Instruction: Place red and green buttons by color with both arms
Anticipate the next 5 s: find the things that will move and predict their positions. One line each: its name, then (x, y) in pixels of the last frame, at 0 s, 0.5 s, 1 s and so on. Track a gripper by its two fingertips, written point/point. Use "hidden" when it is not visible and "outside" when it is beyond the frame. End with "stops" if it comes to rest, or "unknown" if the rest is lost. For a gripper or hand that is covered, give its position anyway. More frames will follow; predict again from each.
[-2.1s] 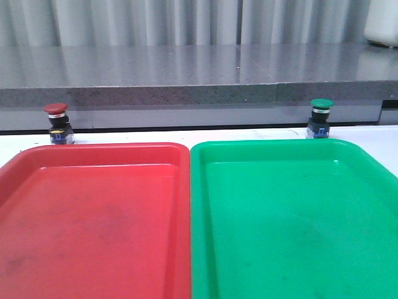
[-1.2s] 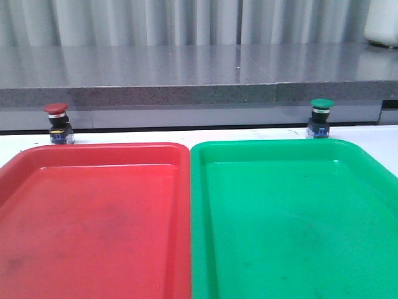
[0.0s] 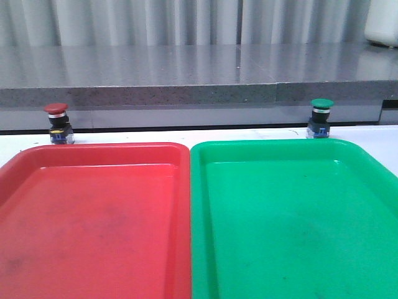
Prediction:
red push button: (59, 125) (59, 125) (59, 125) (59, 125) (58, 124) (57, 124) (35, 88) (16, 59) (43, 133) (56, 176) (61, 189)
robot's left gripper: outside outside outside (24, 99)/(61, 97) (43, 113)/(76, 112) (51, 113)/(70, 112) (16, 41)/(37, 39) outside/(19, 27) (46, 116)/(71, 117) (62, 160)/(86, 163) (66, 157)/(90, 160)

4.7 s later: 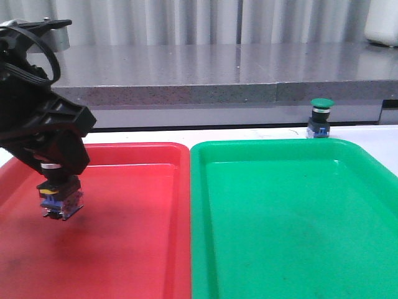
red push button: (58, 184) (63, 192) (62, 195) stops
robot's left gripper: (63, 159)/(87, 162) (70, 167)/(94, 170) (62, 162)/(102, 167) outside/(16, 26) outside stops
robot's right gripper: outside outside outside outside outside outside outside outside outside outside (388, 74)/outside

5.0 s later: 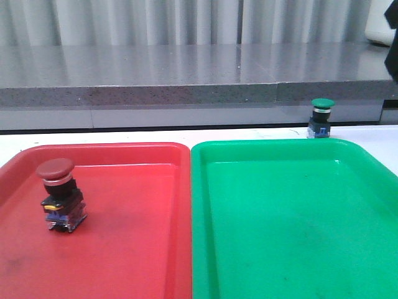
green push button: (320, 120) (320, 120) hidden hidden hidden (353, 178) (350, 184) (348, 191) stops
robot's right gripper: (391, 73)/outside (325, 103)/(357, 102) (306, 117)/(324, 117) (341, 35)/(366, 35) outside (329, 155)/(355, 151) (316, 186)/(349, 181) (333, 146)/(374, 141) outside outside outside

